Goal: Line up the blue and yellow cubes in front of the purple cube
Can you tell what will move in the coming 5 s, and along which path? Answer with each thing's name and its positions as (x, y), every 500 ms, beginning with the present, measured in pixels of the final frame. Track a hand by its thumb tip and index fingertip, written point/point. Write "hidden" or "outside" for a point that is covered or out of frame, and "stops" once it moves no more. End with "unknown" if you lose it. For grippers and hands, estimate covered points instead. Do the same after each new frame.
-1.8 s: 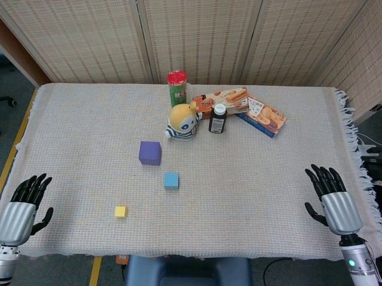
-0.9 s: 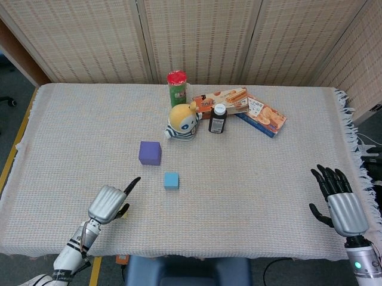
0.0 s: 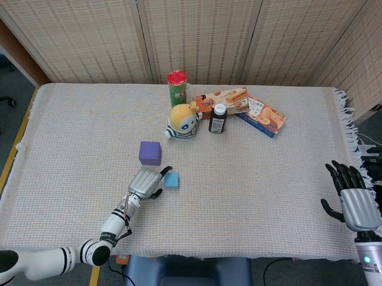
blue cube: (171, 181) (171, 179) (161, 176) (151, 173) (148, 173) (148, 173) (148, 173) (148, 171) stops
left robot hand: (161, 189)/(172, 168) (164, 186)/(171, 168) (155, 182)/(161, 166) (146, 180)/(151, 163) (143, 179)/(150, 162) (145, 184)/(153, 164) (141, 203)/(149, 185) (138, 200)/(146, 180) (137, 198)/(146, 177) (138, 198)/(147, 177) (135, 203)/(144, 182)

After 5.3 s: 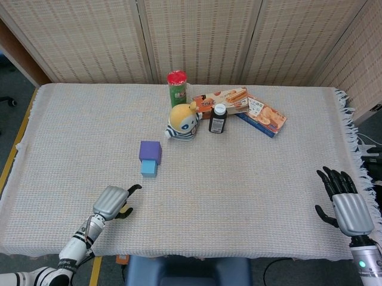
yellow cube: (121, 212) (121, 212) (121, 211) (122, 208) (139, 197) (147, 187) stops
left robot hand: (132, 209)/(141, 187) (116, 218)/(124, 197) (119, 217)/(126, 201) (121, 213)/(125, 201) (137, 203)/(143, 191) (146, 192)/(151, 181) (148, 191)/(153, 180) (146, 190)/(151, 178) (146, 191)/(153, 177) (145, 197)/(152, 182) (140, 206)/(148, 193)

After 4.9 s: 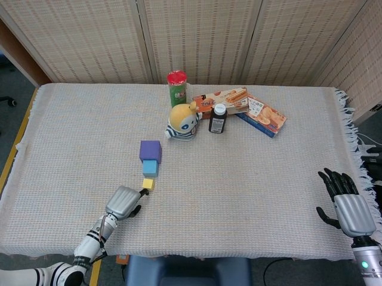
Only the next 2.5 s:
left robot hand: (140, 206)/(148, 193) (140, 205)/(150, 189) (140, 202)/(150, 187) (140, 201)/(150, 185) (141, 203)/(151, 187) (119, 208)/(129, 188)

